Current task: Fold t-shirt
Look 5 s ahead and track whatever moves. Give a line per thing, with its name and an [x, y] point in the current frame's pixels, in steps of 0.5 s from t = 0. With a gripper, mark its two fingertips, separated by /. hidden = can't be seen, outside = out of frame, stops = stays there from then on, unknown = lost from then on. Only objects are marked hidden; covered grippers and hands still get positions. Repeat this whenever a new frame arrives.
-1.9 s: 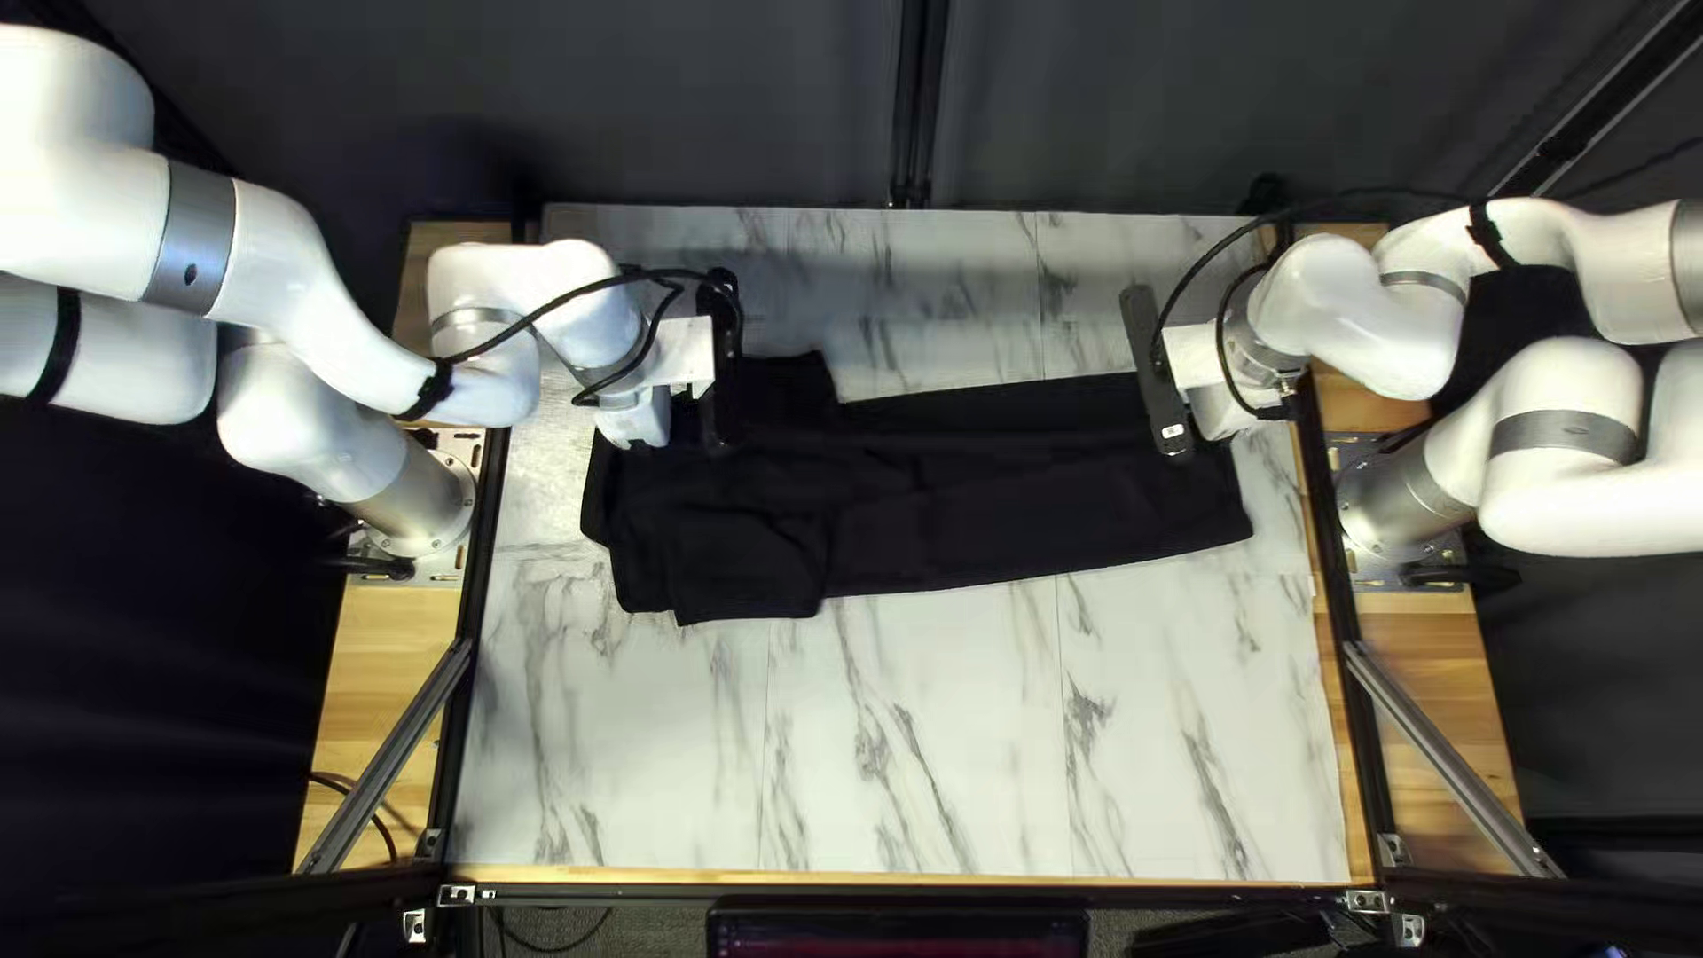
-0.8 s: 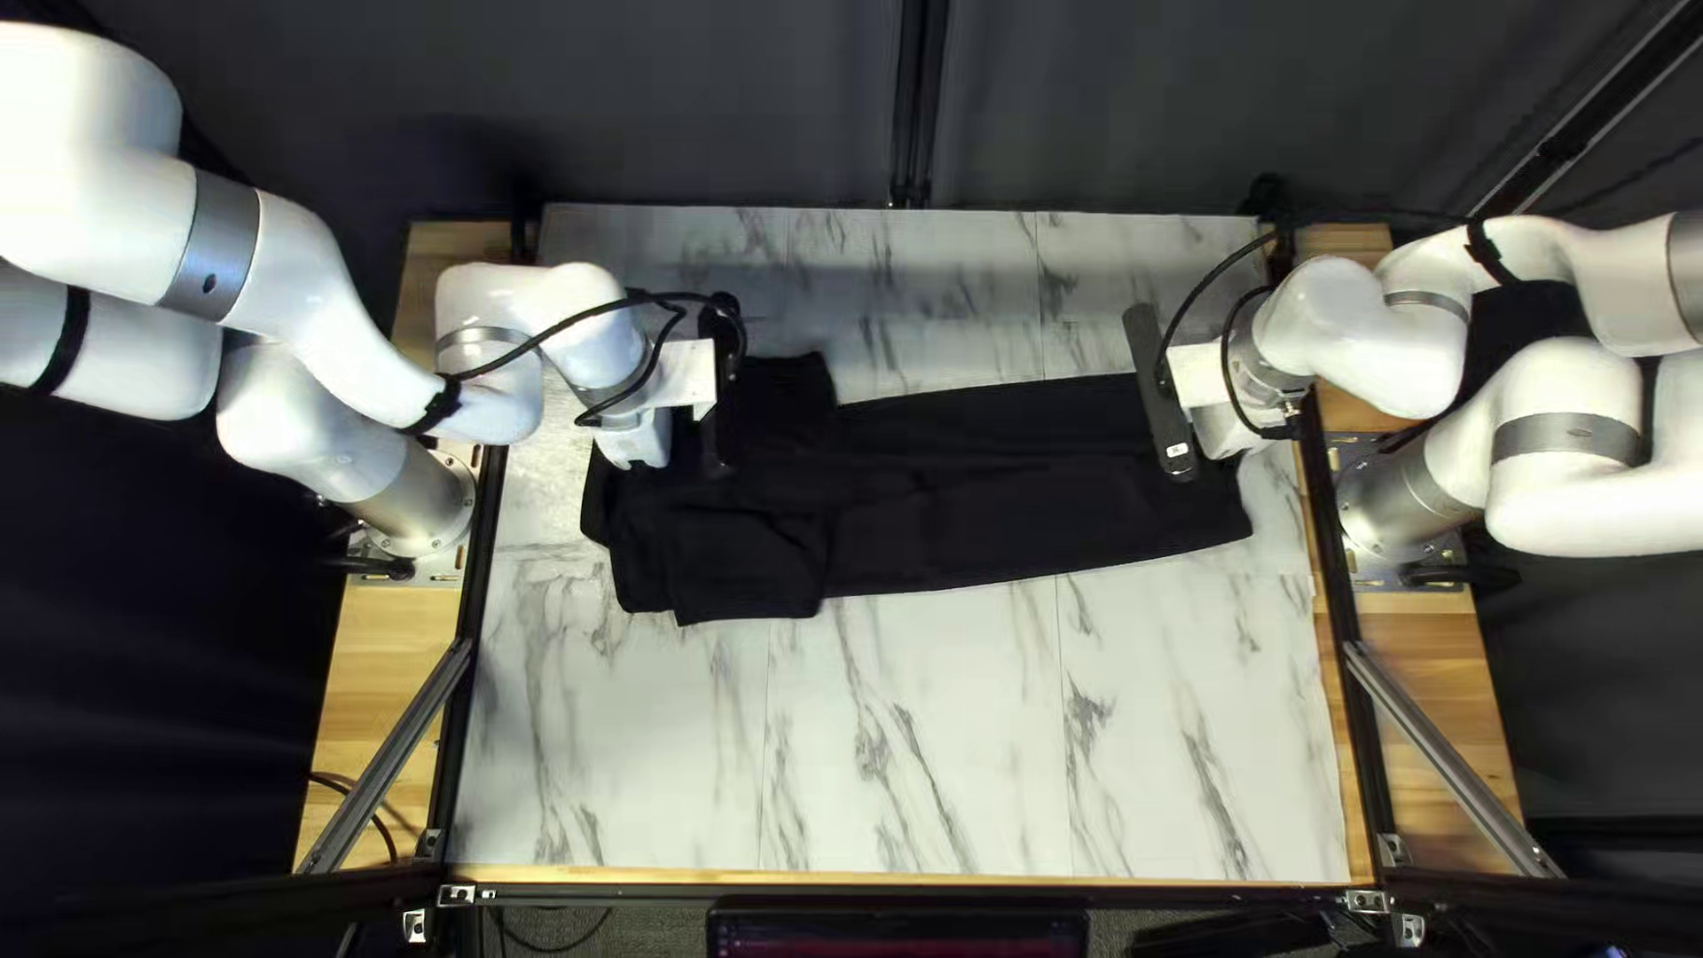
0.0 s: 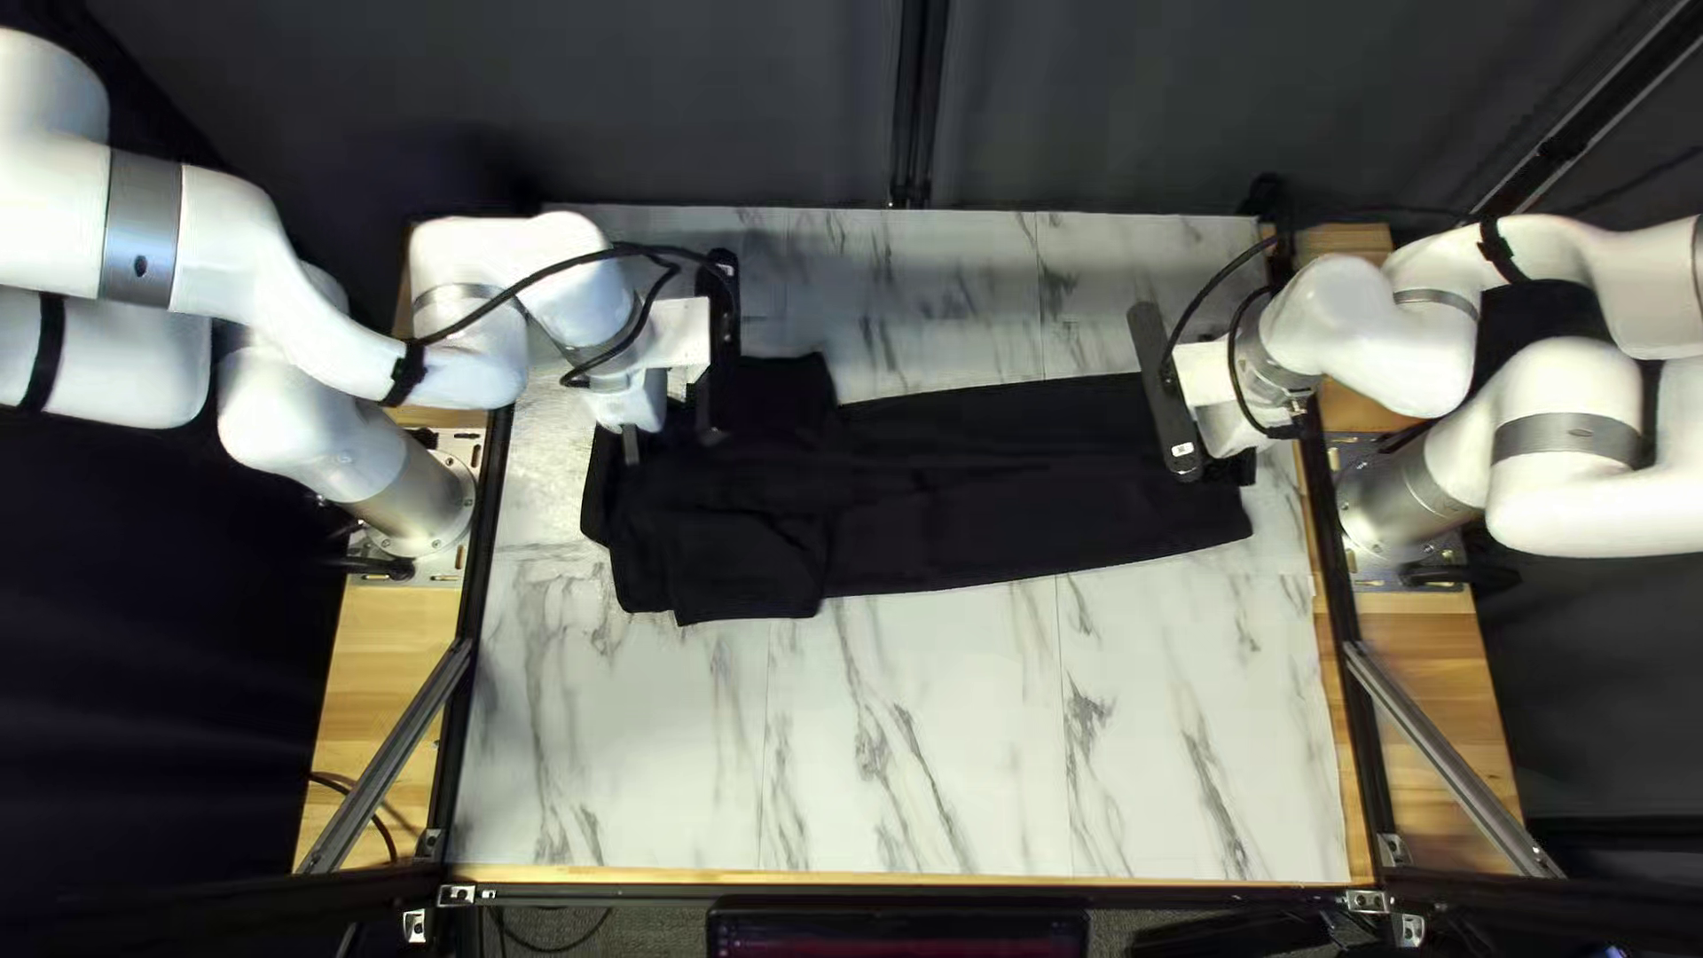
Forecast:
left gripper: [636, 463]/[647, 404] [633, 489]/[642, 430] [663, 506]/[655, 447] [665, 512]/[658, 461] [667, 518]/[661, 475] [673, 506]/[669, 482] [681, 457]/[679, 449] [685, 404]/[683, 396] [685, 363]/[683, 355] [683, 332]/[682, 324] [679, 311]/[679, 303]

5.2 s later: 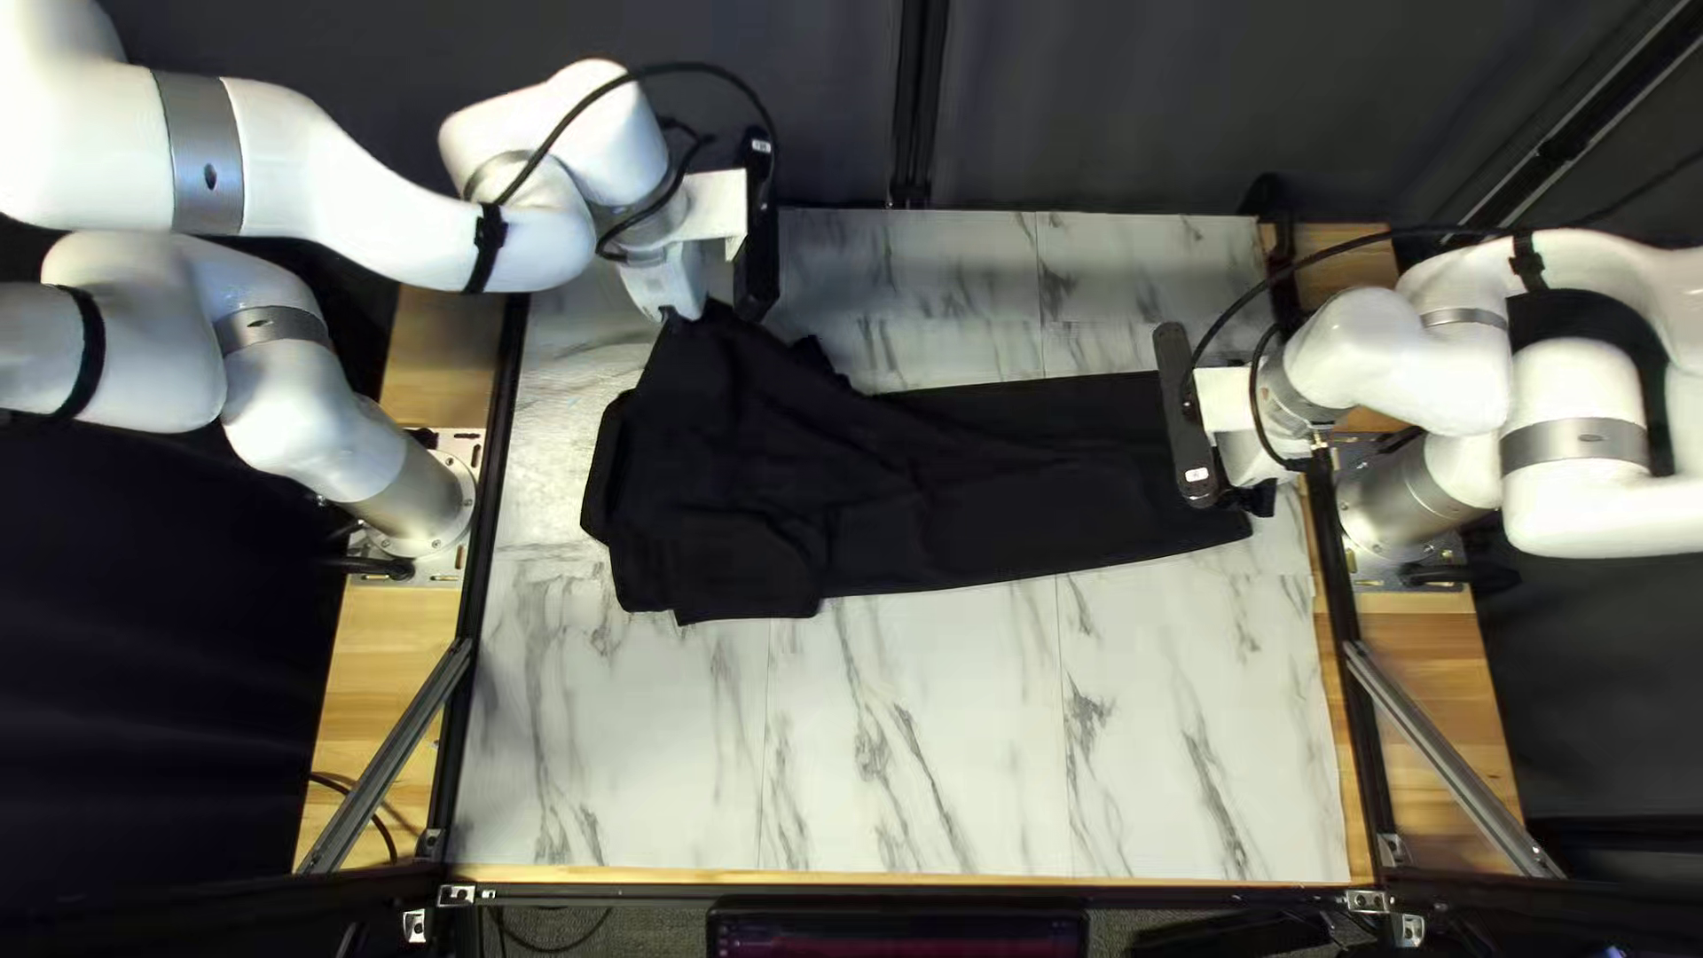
left gripper: [673, 325]/[673, 317] [663, 330]/[663, 322] [660, 333]/[660, 325] [657, 330]/[657, 322] [652, 320]/[652, 312] [652, 304]/[652, 296] [646, 301]/[646, 293] [641, 298]/[641, 290] [636, 302]/[636, 294] [637, 342]/[638, 334] [638, 383]/[640, 375]
right gripper: [1261, 514]/[1245, 452] [1251, 498]/[1232, 437] [1240, 487]/[1221, 428] [1219, 451]/[1216, 439] [1231, 433]/[1228, 424] [1255, 413]/[1252, 405] [1248, 401]/[1245, 393] [1239, 388]/[1237, 380] [1232, 381]/[1229, 373] [1230, 403]/[1227, 395] [1227, 425]/[1225, 417]

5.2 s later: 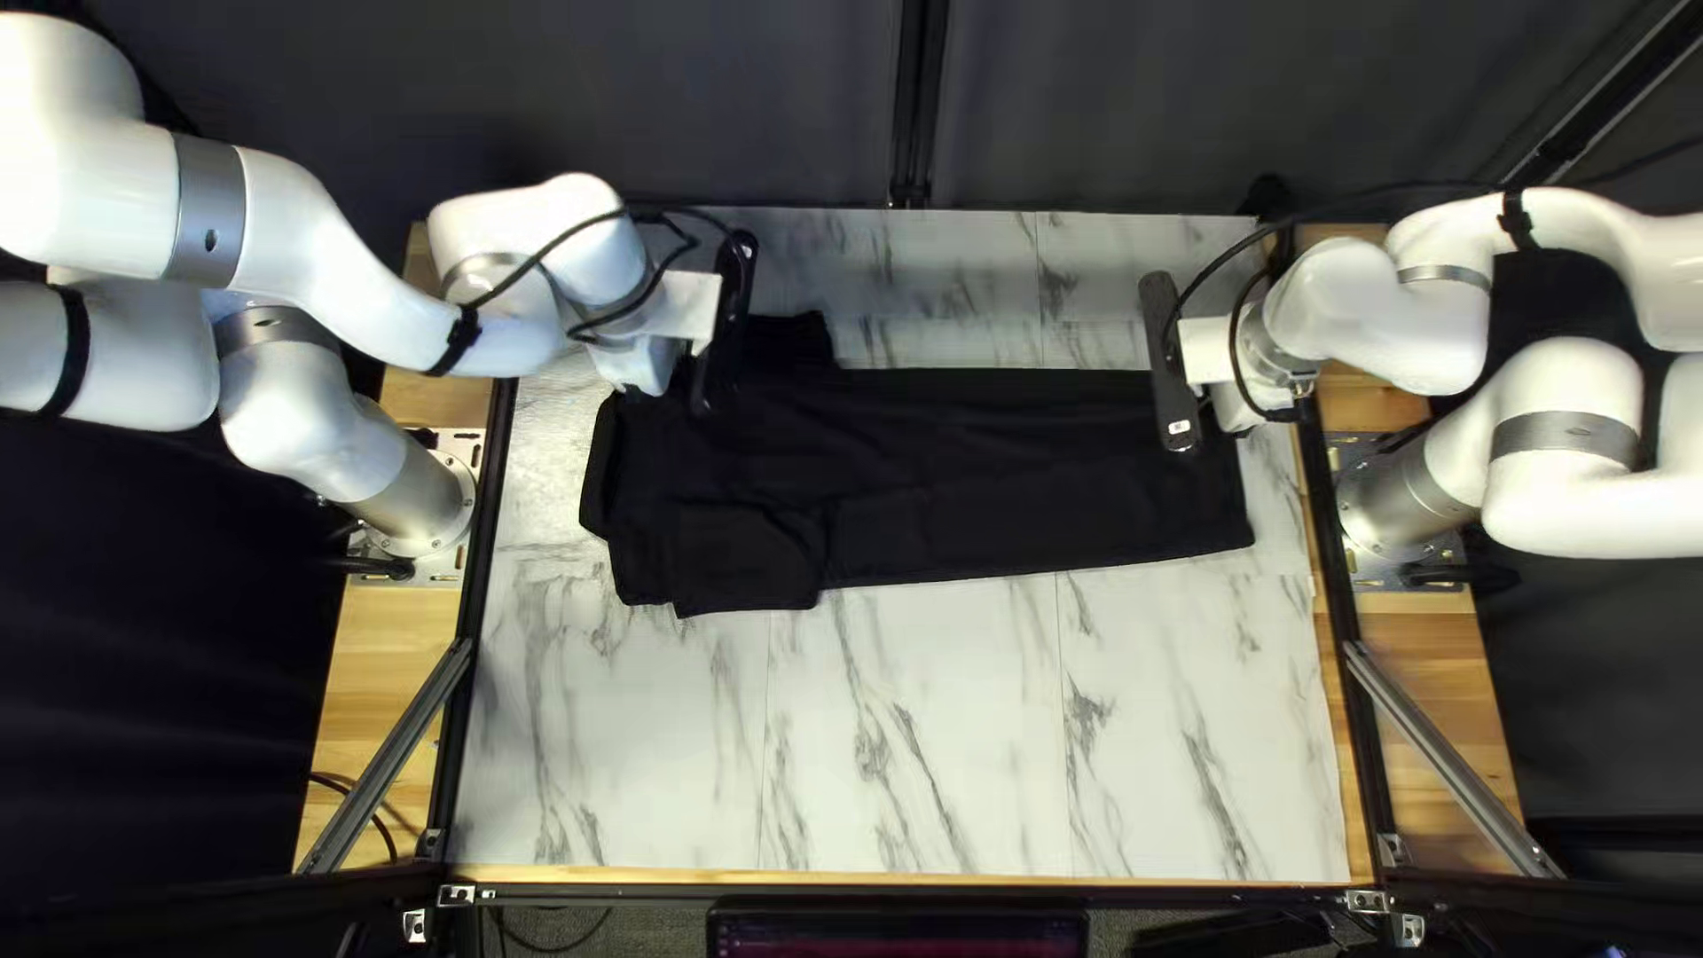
left gripper: [639, 399]/[641, 391] [651, 428]/[654, 420] [659, 450]/[662, 442] [659, 454]/[666, 432] [652, 447]/[667, 403] [663, 446]/[676, 392] [673, 467]/[682, 410] [678, 474]/[684, 416] [678, 475]/[684, 417] [678, 476]/[684, 418] [668, 404]/[670, 346]
right gripper: [1227, 434]/[1224, 426] [1220, 442]/[1217, 434] [1220, 447]/[1218, 440] [1228, 456]/[1220, 432] [1238, 467]/[1223, 416] [1240, 471]/[1221, 410] [1240, 473]/[1221, 411] [1261, 445]/[1253, 393] [1296, 396]/[1305, 361] [1331, 348]/[1357, 328] [1338, 338]/[1368, 322]

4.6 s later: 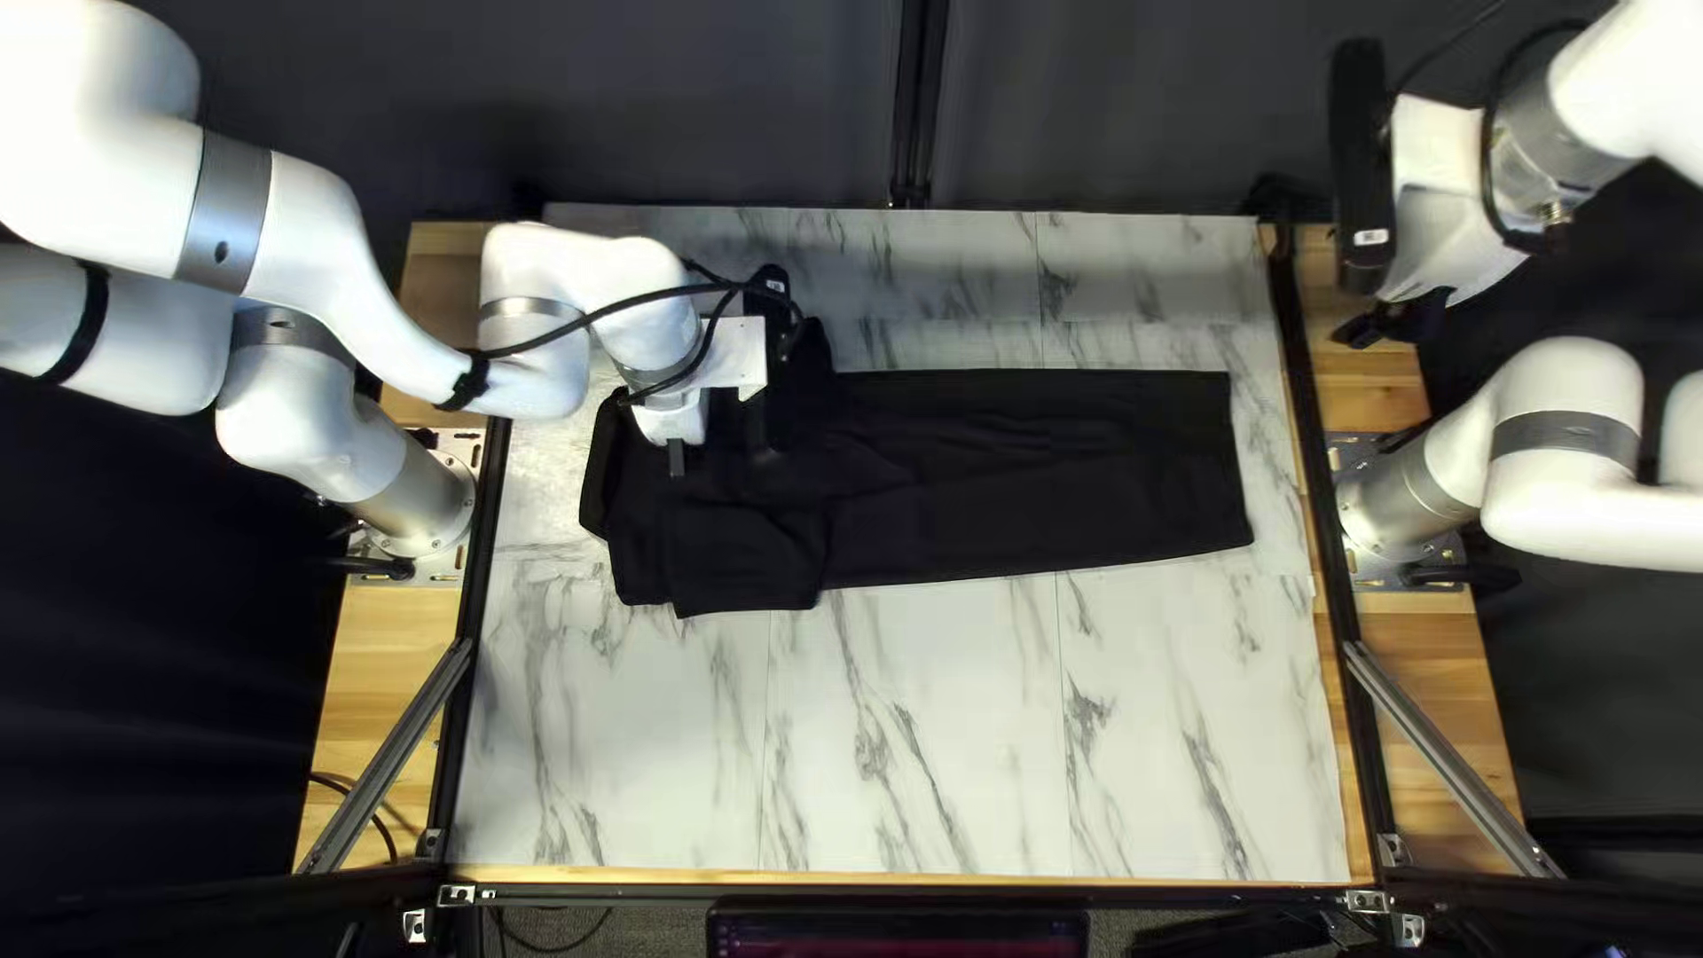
left gripper: [678, 476]/[684, 418] [677, 402]/[679, 344] [716, 400]/[713, 341] [718, 428]/[713, 375] [714, 426]/[711, 400] [708, 441]/[705, 432] [718, 491]/[715, 483] [726, 480]/[723, 423] [755, 459]/[762, 402] [785, 439]/[802, 382] [798, 431]/[817, 381]

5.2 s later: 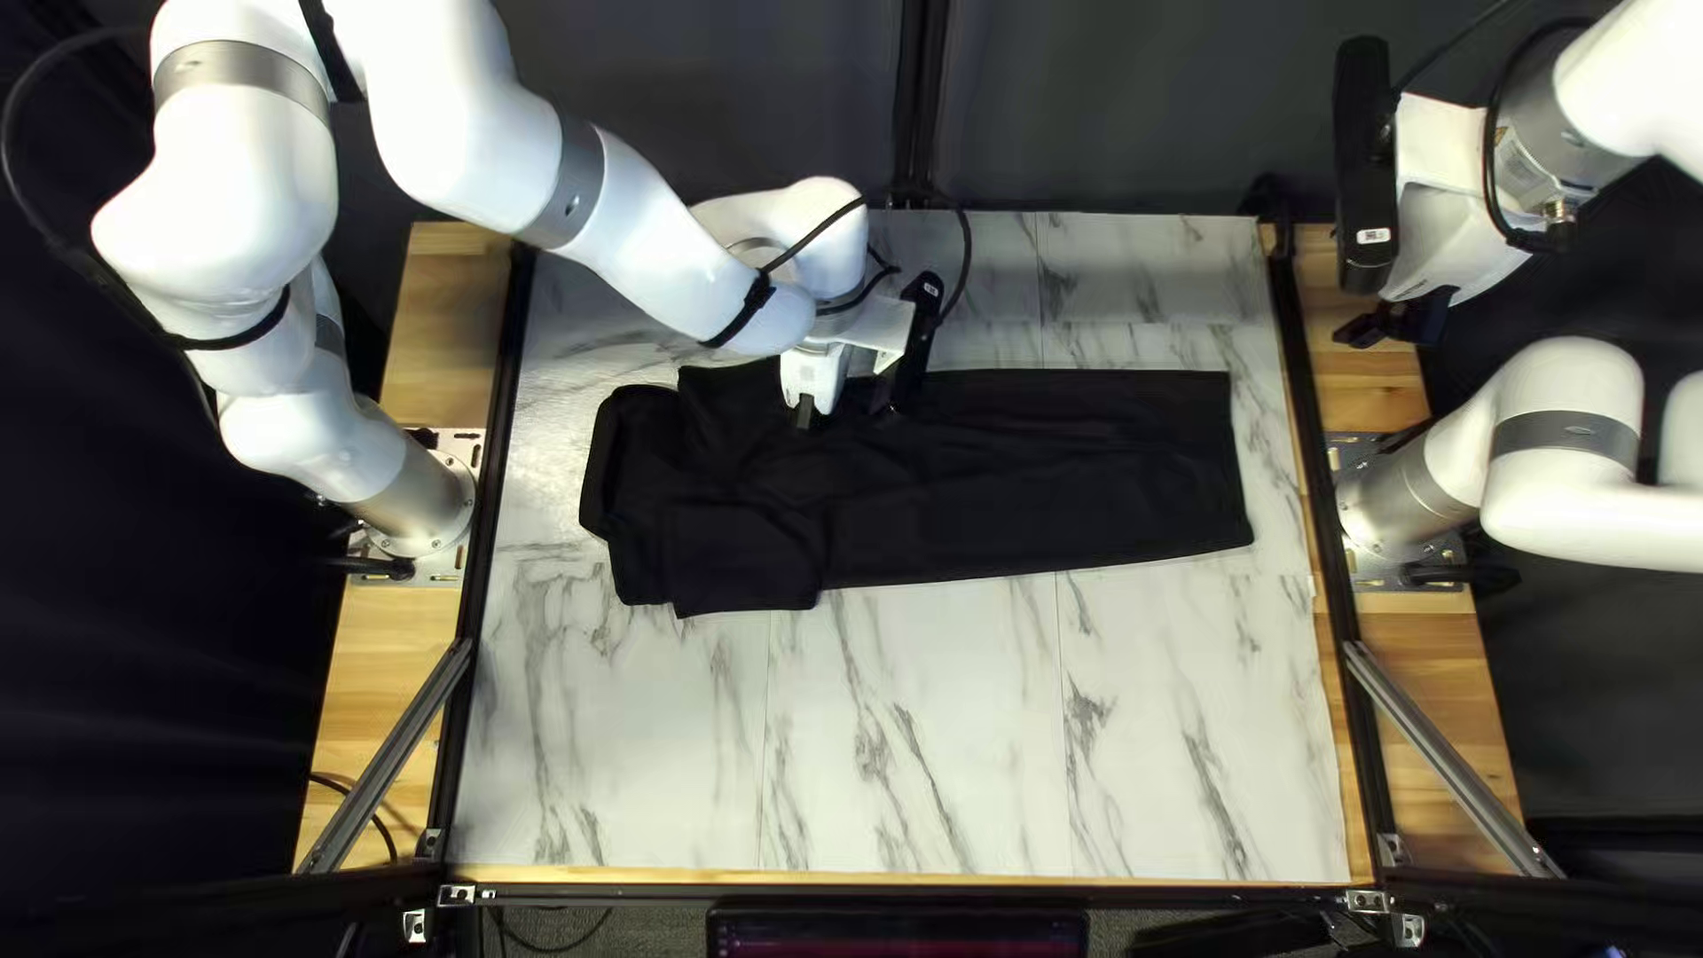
left gripper: [801, 428]/[817, 383] [808, 424]/[811, 415] [786, 449]/[801, 410] [777, 460]/[798, 404] [784, 457]/[798, 420] [792, 460]/[798, 443] [795, 459]/[809, 428] [799, 458]/[821, 413] [806, 456]/[826, 417] [813, 459]/[820, 444] [795, 492]/[811, 453]

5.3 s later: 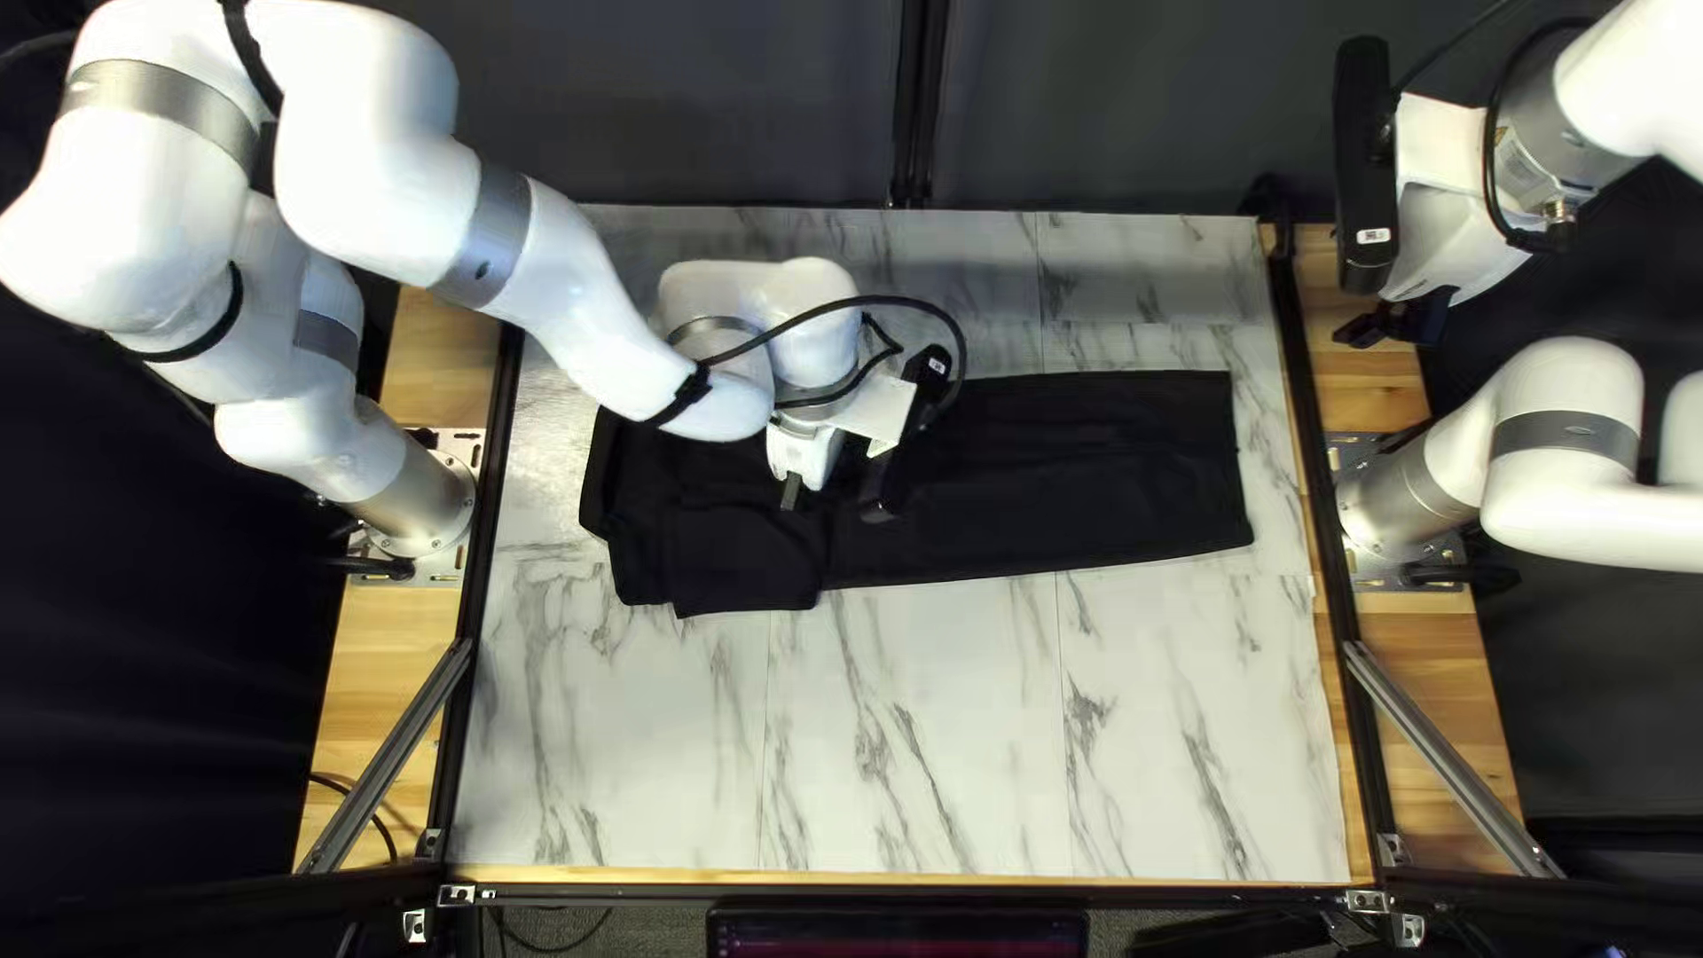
left gripper: [785, 511]/[806, 458] [801, 512]/[823, 457] [804, 545]/[827, 492] [722, 498]/[745, 443] [641, 450]/[663, 394] [629, 456]/[646, 402] [642, 436]/[651, 385] [641, 426]/[648, 372] [636, 444]/[647, 389] [643, 437]/[649, 404] [647, 423]/[649, 410]

